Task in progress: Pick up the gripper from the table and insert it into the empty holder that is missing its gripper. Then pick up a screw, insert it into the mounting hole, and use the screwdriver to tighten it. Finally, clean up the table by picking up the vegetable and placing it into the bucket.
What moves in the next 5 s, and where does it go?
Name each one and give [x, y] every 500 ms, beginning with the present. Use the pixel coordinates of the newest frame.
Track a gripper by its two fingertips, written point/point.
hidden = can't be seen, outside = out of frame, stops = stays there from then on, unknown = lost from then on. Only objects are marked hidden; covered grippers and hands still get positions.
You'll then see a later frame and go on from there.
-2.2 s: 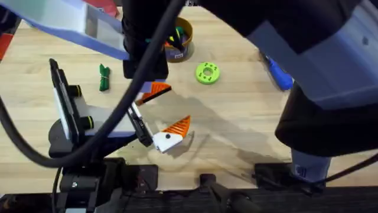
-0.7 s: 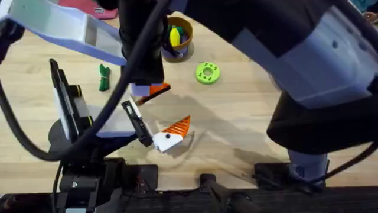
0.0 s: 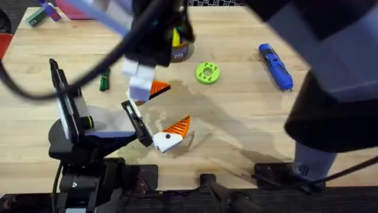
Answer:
blue electric screwdriver: [276, 67] [276, 67] [276, 67] [276, 67] [276, 67] [276, 67] [276, 67] [276, 67] [276, 67] [273, 58] [262, 37]
left gripper: [171, 88]/[190, 116] [171, 88]/[190, 116] [171, 88]/[190, 116] [171, 88]/[190, 116] [171, 88]/[190, 116] [174, 92]/[185, 110] [177, 97]/[182, 104] [179, 99]/[180, 101] stops
right gripper: [141, 93]/[144, 92] [154, 80]/[156, 78] [180, 87]/[183, 85] [224, 86]/[226, 83] [252, 75]/[261, 70] [257, 64]/[288, 58] [261, 61]/[296, 53] [262, 63]/[292, 54] [262, 67]/[283, 59] [267, 66]/[281, 60] outside

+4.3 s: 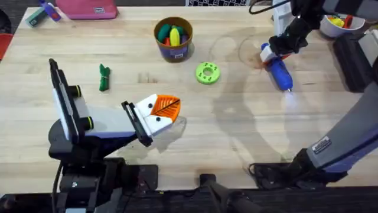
blue electric screwdriver: [277, 67] [267, 46] [256, 24] [246, 3] [208, 12] [170, 21] [136, 35] [116, 44] [111, 48] [110, 50] [110, 52]
right gripper: [267, 66]/[281, 60] outside outside outside outside outside [106, 39]/[121, 11] [101, 50]/[114, 18] [99, 59]/[109, 27] [100, 62]/[109, 31] [101, 63]/[109, 34]

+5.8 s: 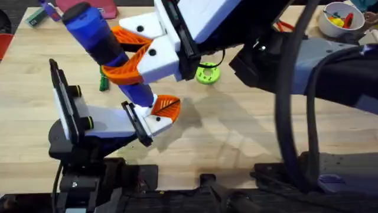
blue electric screwdriver: [110, 54] [110, 55] [102, 41] [126, 24] [200, 14] [246, 35] [261, 61] [261, 73] stops
left gripper: [179, 99]/[180, 101] [179, 99]/[180, 101] [179, 99]/[180, 101] [179, 99]/[180, 101] [179, 99]/[180, 101] [179, 99]/[180, 101] [179, 99]/[180, 101] [179, 98]/[180, 102] [173, 91]/[186, 110] [158, 81]/[182, 103] [146, 70]/[162, 86]
right gripper: [102, 66]/[109, 37] [102, 67]/[109, 38] [96, 59]/[104, 21] [107, 15]/[121, 4] [180, 3]/[197, 0] [227, 38]/[238, 27] [244, 67]/[251, 54] [246, 86]/[252, 62] [243, 67]/[251, 39] [236, 26]/[243, 10] [238, 18]/[241, 10]

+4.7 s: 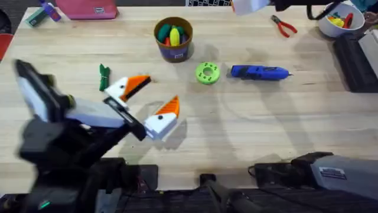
green toy vegetable bundle: [105, 78] [105, 78] [105, 78] [105, 78] [105, 78] [101, 79] [97, 48] [150, 22] [166, 18] [172, 21] [178, 24]
left gripper: [151, 78]/[177, 95] [143, 64]/[152, 80] [115, 55]/[101, 65] [104, 64]/[75, 71] [117, 75]/[89, 79] [108, 78]/[100, 77] [104, 47]/[96, 46] [157, 22]/[149, 19] [174, 14]/[164, 12] [178, 11]/[156, 7] [180, 9]/[144, 3]
right gripper: [233, 9]/[238, 0] [242, 24]/[243, 16] [250, 47]/[250, 40] [254, 60]/[253, 53] [254, 61]/[253, 54] stops

